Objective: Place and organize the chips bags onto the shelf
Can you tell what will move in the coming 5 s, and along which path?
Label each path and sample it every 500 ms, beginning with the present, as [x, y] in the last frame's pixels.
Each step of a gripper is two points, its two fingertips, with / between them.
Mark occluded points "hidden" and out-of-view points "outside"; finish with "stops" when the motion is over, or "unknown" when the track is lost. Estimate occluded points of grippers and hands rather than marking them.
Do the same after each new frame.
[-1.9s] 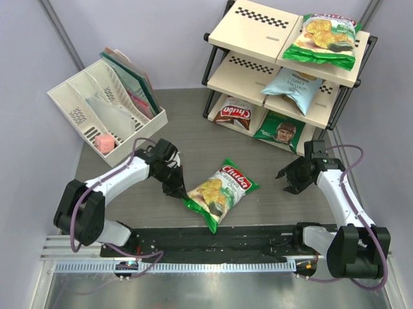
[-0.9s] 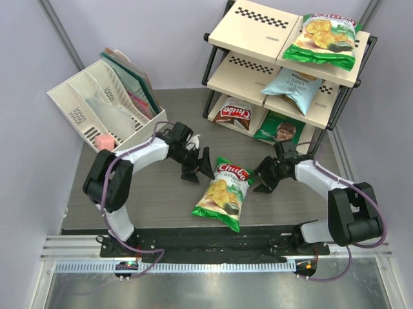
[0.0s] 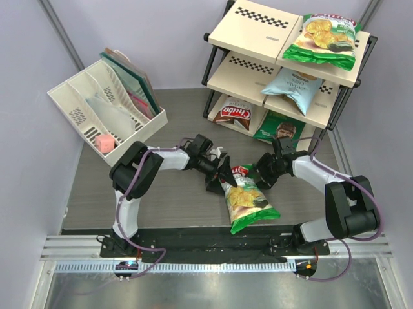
green Chuba cassava chips bag: [246, 196] [247, 196] [237, 194] [233, 189] [234, 189] [236, 188] [231, 186] [219, 173] [212, 167] [220, 160] [223, 161]
robot's left gripper: [227, 195]/[237, 186] [233, 189]/[234, 189] [228, 189]/[228, 189] [209, 192]/[219, 185] [214, 191]/[223, 183] [222, 186]/[227, 179] [222, 181]/[223, 180] [206, 169]/[207, 167] [193, 167]/[194, 166] [205, 158]/[206, 158] [208, 158]/[208, 158]
robot's right gripper: [245, 176]/[253, 186] [246, 173]/[253, 183] [246, 172]/[255, 182] [249, 168]/[259, 177] [237, 173]/[246, 181] [236, 175]/[245, 183] [237, 171]/[245, 180] [241, 174]/[253, 183] [245, 171]/[259, 180] [238, 179]/[253, 188] [231, 176]/[246, 186]

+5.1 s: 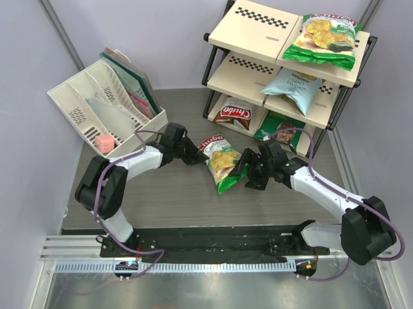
green Chuba cassava chips bag: [223, 162] [224, 162] [222, 161] [215, 157] [209, 152] [210, 124] [213, 89] [234, 83] [239, 75] [245, 70] [248, 71]
robot's left gripper: [208, 158]/[208, 158] [209, 160]/[209, 160] [211, 165]/[211, 165] [208, 168]/[208, 168] [164, 160]/[166, 158] [152, 167]/[154, 164] [146, 164]/[148, 162] [148, 162]/[152, 159] [143, 163]/[149, 158] [146, 164]/[152, 160] [147, 165]/[154, 162]
robot's right gripper: [230, 175]/[245, 185] [228, 170]/[242, 182] [230, 162]/[241, 174] [231, 164]/[231, 164] [226, 161]/[226, 161] [225, 123]/[226, 124] [225, 87]/[226, 89] [244, 95]/[244, 96] [243, 88]/[243, 90] [242, 83]/[242, 85] [247, 84]/[247, 86]

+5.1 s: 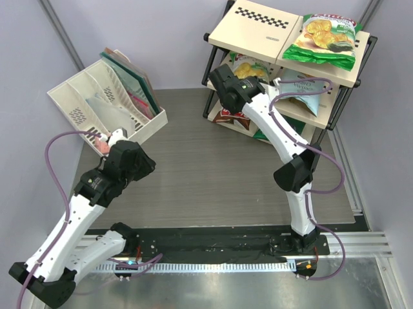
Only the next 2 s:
robot's left gripper: [147, 165]/[154, 162] [145, 165]/[152, 162] [146, 166]/[153, 162] [149, 166]/[156, 163] [161, 162]/[173, 156]
robot's right gripper: [246, 84]/[246, 85] [236, 77]/[236, 90] [234, 81]/[233, 97] [228, 95]/[228, 112] [220, 128]/[232, 137]

